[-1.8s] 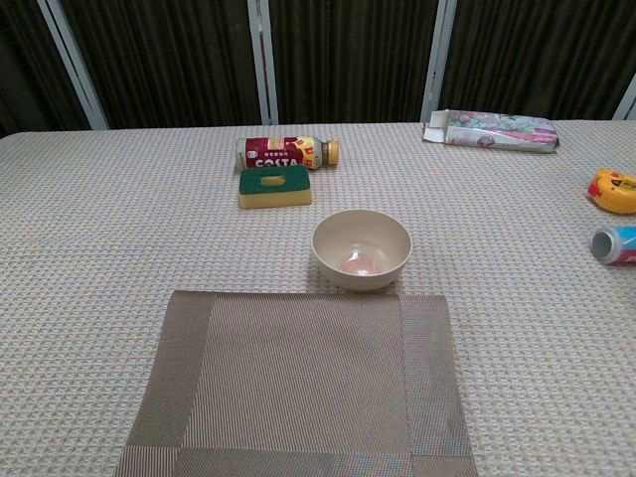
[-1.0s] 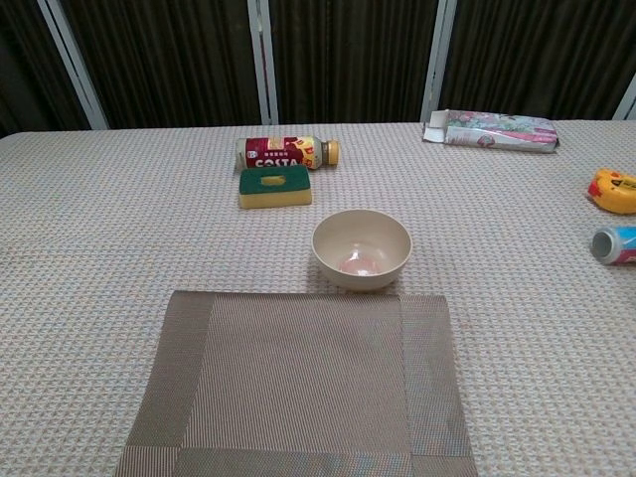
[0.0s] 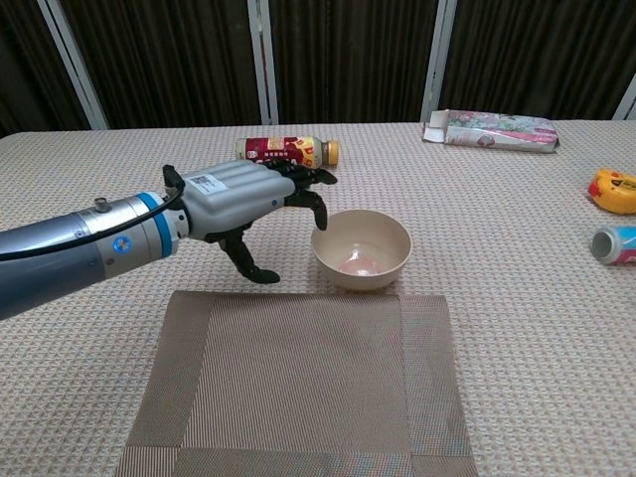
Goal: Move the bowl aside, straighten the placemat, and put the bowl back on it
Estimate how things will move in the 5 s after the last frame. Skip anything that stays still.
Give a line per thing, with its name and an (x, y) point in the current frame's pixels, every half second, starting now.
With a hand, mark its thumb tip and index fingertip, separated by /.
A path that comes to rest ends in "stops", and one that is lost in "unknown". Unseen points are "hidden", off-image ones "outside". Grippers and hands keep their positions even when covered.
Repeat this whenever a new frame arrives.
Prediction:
beige bowl: (362, 249) (355, 249) (317, 216) (120, 171) (29, 188) (24, 223) (26, 231) stops
left robot hand: (277, 278)/(322, 228) (315, 271)/(321, 262) (282, 226)/(291, 209) (81, 182)/(88, 162) outside (0, 248)/(47, 172) (33, 339)/(77, 286) (53, 455)/(89, 425) (75, 475)/(111, 472) (98, 475)/(134, 472) (118, 475)/(154, 466)

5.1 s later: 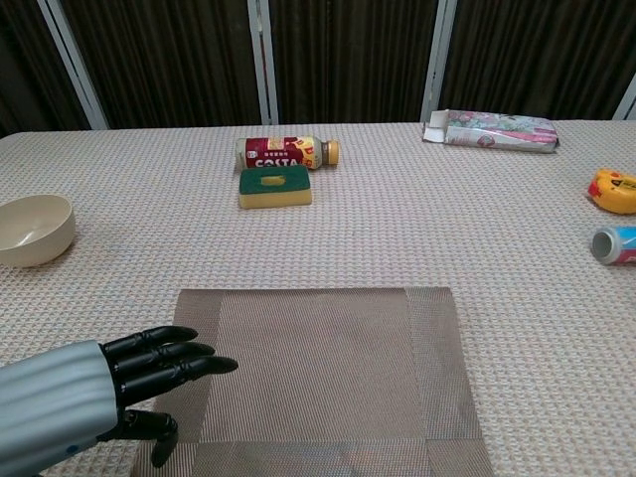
brown woven placemat: (314, 383) (322, 378) (322, 378) (322, 378) (325, 375) (325, 374) (320, 376) (322, 303) (278, 308) stops
left robot hand: (121, 475)/(157, 465) (140, 475)/(176, 461) (155, 475)/(183, 453) (148, 475)/(177, 475) (149, 475)/(161, 475) (148, 475)/(157, 475) (203, 315)/(200, 306) (212, 155)/(207, 147) (150, 164)/(159, 122) (91, 168)/(93, 76) outside

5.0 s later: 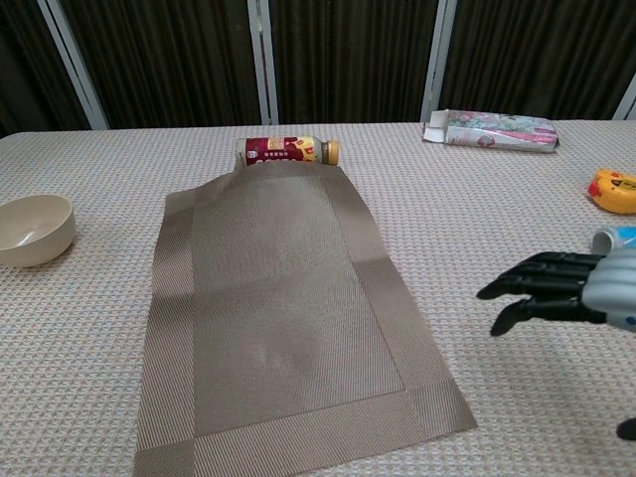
brown woven placemat: (280, 311) (280, 311) (280, 311) (279, 311) (278, 311) (278, 311) (279, 312) (293, 328) (407, 335) (447, 293) (440, 287)
right robot hand: (618, 430)/(494, 333) (526, 432)/(428, 358) (473, 430)/(390, 371) (448, 426)/(372, 371) (460, 439)/(380, 382) (452, 434)/(378, 378) (433, 401)/(388, 374) (430, 385)/(420, 379) (581, 335)/(573, 336) (588, 230)/(577, 231) (595, 191)/(540, 131)

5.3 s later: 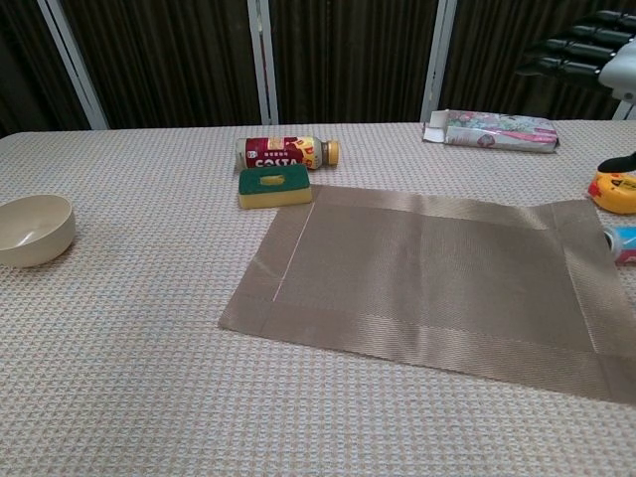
brown woven placemat: (435, 283) (435, 283) (435, 283) (435, 283) (437, 282) (437, 282) (437, 282) (437, 283) (434, 289) (407, 309) (369, 330)
left robot hand: outside (19, 253)/(75, 146) (140, 307)/(190, 241) (210, 312)/(252, 259) (227, 321)/(269, 271) (218, 323)/(258, 273) (232, 316)/(273, 281) (244, 317)/(270, 297) (254, 315)/(259, 312) (222, 349)/(228, 345) (157, 376)/(166, 372)

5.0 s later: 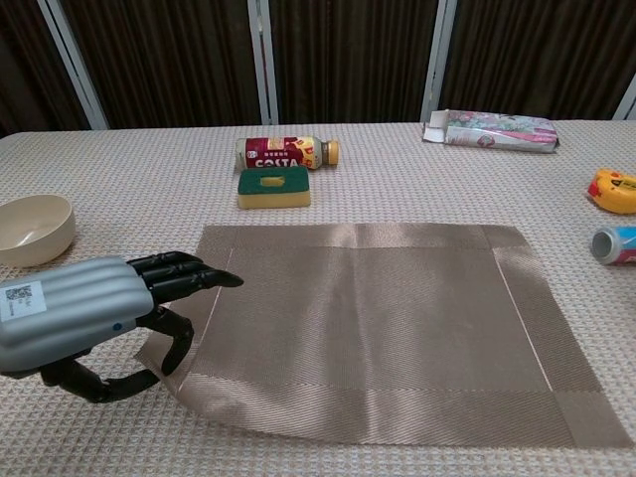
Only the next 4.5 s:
beige bowl: (26, 231) (26, 231) (26, 231) (26, 231) (26, 231) (28, 229) (36, 220) (95, 207) (230, 250) (286, 301)
brown woven placemat: (369, 330) (349, 338) (329, 347) stops
left robot hand: (157, 376)/(166, 372) (131, 400)/(142, 396) (100, 422)/(113, 415) (36, 392)/(138, 254) (1, 282)/(54, 171) (3, 266)/(21, 215) (13, 250)/(20, 229) (70, 238)/(73, 218) (194, 283)/(199, 265) (227, 339)/(278, 265)

